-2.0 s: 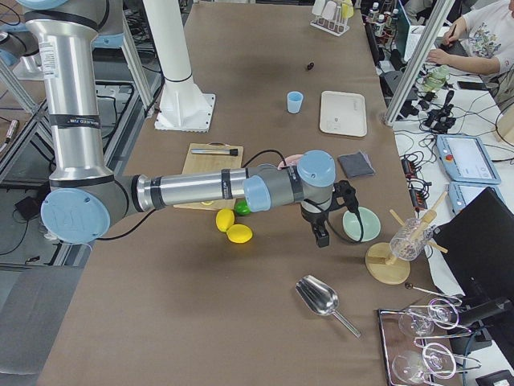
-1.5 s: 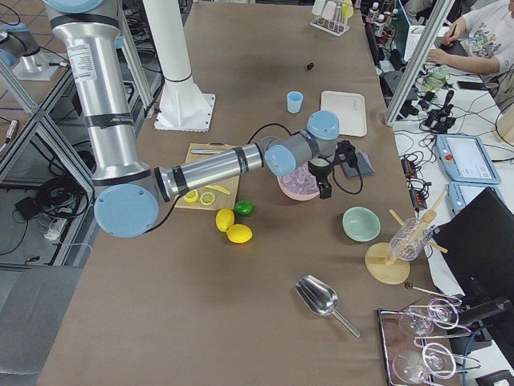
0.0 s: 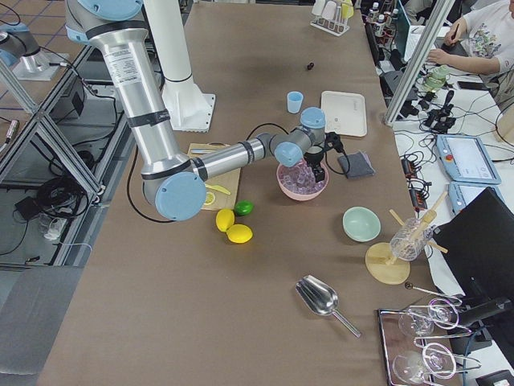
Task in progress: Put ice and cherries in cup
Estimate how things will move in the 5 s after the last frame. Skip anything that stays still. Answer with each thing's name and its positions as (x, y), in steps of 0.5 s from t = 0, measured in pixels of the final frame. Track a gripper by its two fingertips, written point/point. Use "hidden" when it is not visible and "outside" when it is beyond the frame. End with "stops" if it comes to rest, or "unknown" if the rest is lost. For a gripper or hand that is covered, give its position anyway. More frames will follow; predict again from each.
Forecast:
robot's right gripper: (310, 166)/(318, 181) (310, 172)/(314, 178) (310, 172)/(311, 174) (308, 173)/(311, 177) (304, 166)/(313, 182) (299, 168)/(308, 184) (296, 171)/(305, 187) (297, 175)/(303, 186) (300, 176)/(303, 181) (301, 163)/(304, 168) (301, 115)/(302, 120)

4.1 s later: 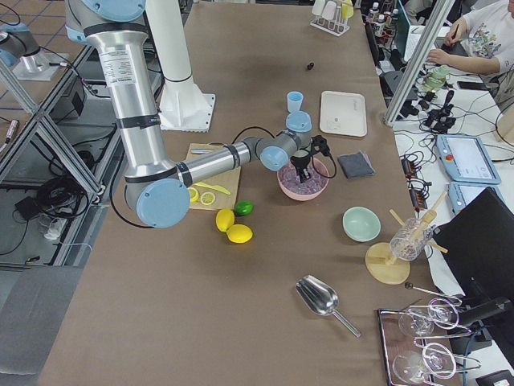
robot's right gripper: (300, 176)/(303, 181) (301, 159)/(304, 165) (299, 110)/(301, 115) (292, 88)/(293, 93) (294, 85)/(295, 90) (296, 86)/(296, 90) (299, 90)/(299, 94) (298, 83)/(300, 96) (304, 109)/(310, 125) (304, 151)/(314, 168) (305, 164)/(315, 179)

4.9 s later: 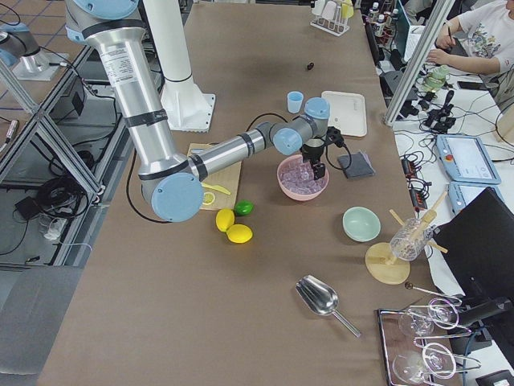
robot's right gripper: (306, 163)/(316, 178) (302, 168)/(312, 182) (303, 172)/(311, 184) (306, 169)/(309, 174) (311, 129)/(313, 133) (308, 90)/(309, 94) (299, 89)/(299, 93) (296, 88)/(297, 95) (314, 101)/(316, 115) (301, 135)/(304, 152) (287, 160)/(289, 177)

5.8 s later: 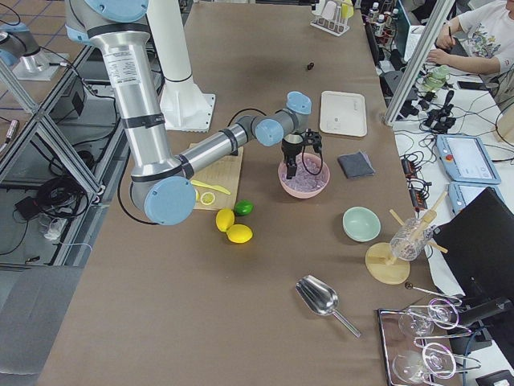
robot's right gripper: (286, 163)/(289, 178) (289, 163)/(292, 177) (290, 166)/(293, 180) (290, 169)/(292, 180) (290, 171)/(292, 181) (291, 174)/(292, 181) (292, 175)/(293, 180) (292, 172)/(293, 177) (301, 133)/(302, 137) (301, 90)/(301, 94) (296, 86)/(296, 89)

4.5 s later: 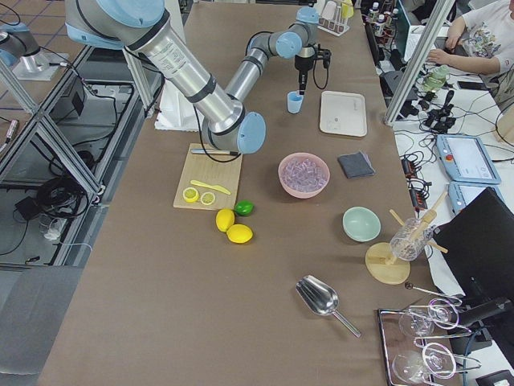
robot's left gripper: (314, 3)/(310, 10) (315, 9)/(310, 16) (313, 13)/(308, 19) (313, 13)/(308, 19) (313, 13)/(308, 19) (315, 18)/(310, 24) (318, 36)/(313, 42) (317, 51)/(313, 59) (315, 55)/(311, 63) (313, 61)/(308, 68) (312, 63)/(309, 69)
robot's right gripper: (301, 92)/(301, 95) (296, 86)/(296, 89) (297, 87)/(297, 90) (297, 91)/(297, 94) (297, 92)/(296, 99) (298, 86)/(297, 99) (305, 117)/(307, 134) (286, 164)/(292, 185) (270, 205)/(279, 228) (271, 213)/(281, 238) (270, 215)/(280, 240)

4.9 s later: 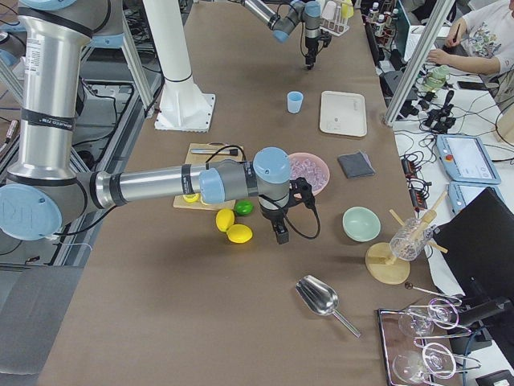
dark cherries: (309, 66) (305, 66) (301, 66) (300, 66) (300, 66) (299, 66) (299, 66) (297, 68) (295, 77) (293, 86) (293, 93)
robot's left gripper: (313, 63)/(308, 69) (311, 66)/(310, 68) (312, 65)/(312, 65) (309, 62)/(307, 66) (304, 60)/(301, 66) (300, 64)/(298, 69) (299, 66)/(298, 69) (300, 66)/(299, 67) (304, 70)/(303, 70) (296, 85)/(296, 86) (292, 92)/(292, 93)

